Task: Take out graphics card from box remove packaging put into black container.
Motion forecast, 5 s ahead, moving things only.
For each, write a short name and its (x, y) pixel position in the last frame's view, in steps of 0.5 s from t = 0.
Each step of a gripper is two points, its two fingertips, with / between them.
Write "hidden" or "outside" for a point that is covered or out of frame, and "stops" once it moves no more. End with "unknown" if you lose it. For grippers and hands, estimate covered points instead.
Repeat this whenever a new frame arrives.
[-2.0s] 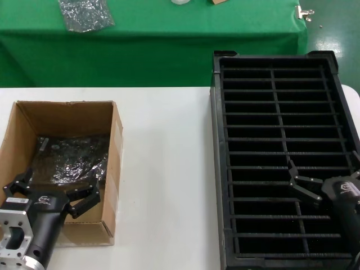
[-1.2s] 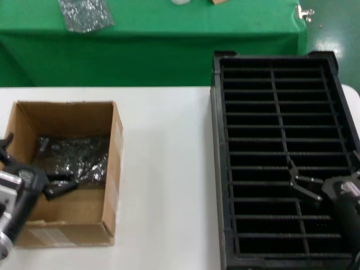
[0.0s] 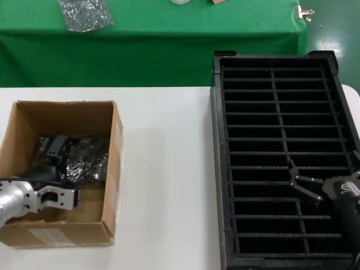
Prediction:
translucent anti-static bag: (70, 161) (70, 161) (71, 159) (68, 152) (66, 144) (63, 137) (65, 120) (105, 132) (126, 147) (132, 146) (130, 146)
graphics card: (73, 160) (73, 160) (74, 159) (72, 152) (70, 146) (69, 139) (74, 122) (113, 134) (136, 150) (139, 148) (138, 148)
robot's left gripper: (77, 142)/(75, 189) (76, 141)/(74, 181) (72, 145)/(71, 173) (68, 151)/(68, 161) (64, 147)/(64, 152) (52, 128)/(53, 131) (43, 96)/(45, 99) (94, 123)/(96, 127) (116, 133)/(117, 136) stops
robot's right gripper: (291, 163)/(351, 154) (291, 163)/(351, 154) (291, 163)/(351, 154) (291, 163)/(351, 154) (291, 163)/(351, 154) (291, 163)/(351, 154) (291, 163)/(351, 154) (291, 163)/(351, 154) (287, 159)/(347, 149) (221, 144)/(278, 119) (178, 144)/(226, 120)

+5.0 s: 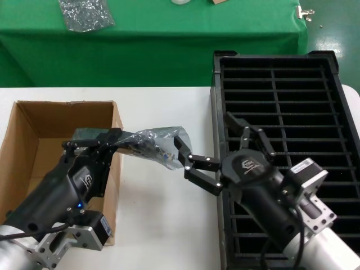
robot's right gripper: (178, 144)/(226, 120) (213, 137)/(238, 125) (201, 164)/(210, 156) (171, 164)/(174, 161) (166, 158)/(168, 155) (166, 149)/(168, 146) (153, 166)/(155, 163) (151, 163)/(152, 160) (149, 162)/(154, 154) (149, 161)/(156, 148) (151, 170)/(154, 164)

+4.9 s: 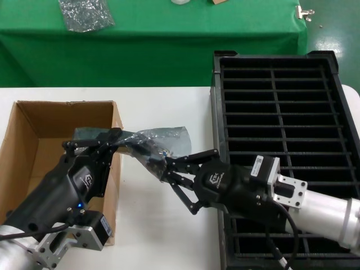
translucent anti-static bag: (133, 148) (133, 147) (132, 148) (132, 148) (125, 147) (122, 144) (124, 137) (129, 125) stops
graphics card: (139, 149) (138, 149) (138, 148) (138, 147) (137, 152) (140, 151) (152, 141) (205, 127) (264, 128) (277, 129) (258, 154)
robot's right gripper: (151, 170)/(155, 162) (152, 163)/(153, 159) (150, 158)/(153, 153) (148, 158)/(156, 142) (141, 155)/(147, 144) (136, 154)/(139, 148) (164, 148)/(167, 141) (219, 130)/(223, 122) (287, 134)/(291, 125) (296, 137)/(300, 128) (272, 159)/(274, 150)

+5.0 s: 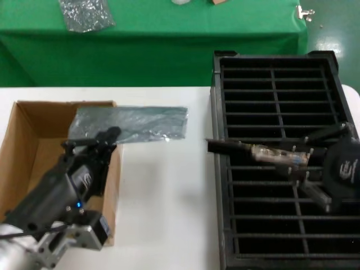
translucent anti-static bag: (128, 125) (129, 124) (129, 124) (129, 124) (129, 124) (129, 124) (129, 124) (129, 124) (134, 123) (154, 151) (173, 179)
graphics card: (258, 154) (265, 171) (273, 189) (279, 199) (282, 197) (281, 198) (274, 202) (269, 208) stops
robot's left gripper: (116, 133)/(117, 136) (116, 133)/(117, 136) (116, 133)/(117, 136) (116, 133)/(117, 136) (116, 133)/(117, 136) (116, 133)/(117, 136) (116, 133)/(117, 136) (116, 133)/(117, 136) (121, 132)/(123, 135) (159, 132)/(162, 135) (167, 182)/(170, 183)
robot's right gripper: (272, 159)/(274, 150) (300, 193)/(298, 184) (296, 208)/(294, 199) (290, 196)/(288, 188) (293, 192)/(292, 183) (293, 190)/(292, 182) (283, 198)/(280, 188) (284, 200)/(278, 175) (290, 210)/(278, 163) (295, 217)/(279, 156) (297, 219)/(280, 153)

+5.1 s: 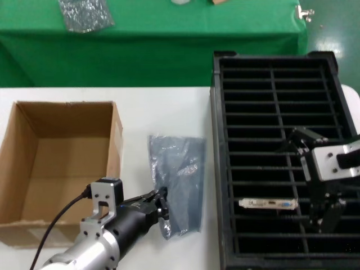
translucent anti-static bag: (177, 184) (167, 182) (173, 186) (173, 189) stops
robot's left gripper: (163, 190)/(166, 190) (155, 184)/(160, 184) (147, 160)/(162, 161) (89, 69)/(137, 91) (86, 75)/(147, 104) (81, 92)/(147, 119) (71, 112)/(136, 132) (54, 136)/(117, 148) (33, 166)/(95, 170) (30, 171)/(92, 173) (30, 171)/(92, 173)
robot's right gripper: (297, 219)/(280, 153) (297, 219)/(280, 153) (297, 219)/(280, 153) (296, 219)/(279, 153) (246, 215)/(239, 147) (200, 195)/(213, 128) (193, 165)/(228, 107) (227, 145)/(278, 109) (283, 159)/(342, 146) (291, 164)/(351, 155) (291, 164)/(351, 155)

